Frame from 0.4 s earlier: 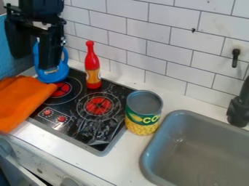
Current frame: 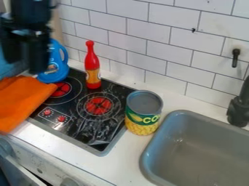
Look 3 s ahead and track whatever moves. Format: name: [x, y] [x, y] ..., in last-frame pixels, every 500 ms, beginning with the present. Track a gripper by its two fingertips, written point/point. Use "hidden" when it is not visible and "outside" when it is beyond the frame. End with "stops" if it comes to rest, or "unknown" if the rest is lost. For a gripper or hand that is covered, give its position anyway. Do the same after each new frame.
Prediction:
orange cloth: [16, 101] [16, 101] [16, 101] [16, 101] [25, 106] [36, 113] [43, 116]
black robot gripper: [12, 62]/[37, 73] [7, 74]/[29, 85] [2, 87]/[21, 97] [0, 99]/[11, 108] [22, 107]/[35, 114] [49, 116]/[68, 118] [66, 120]/[87, 121]

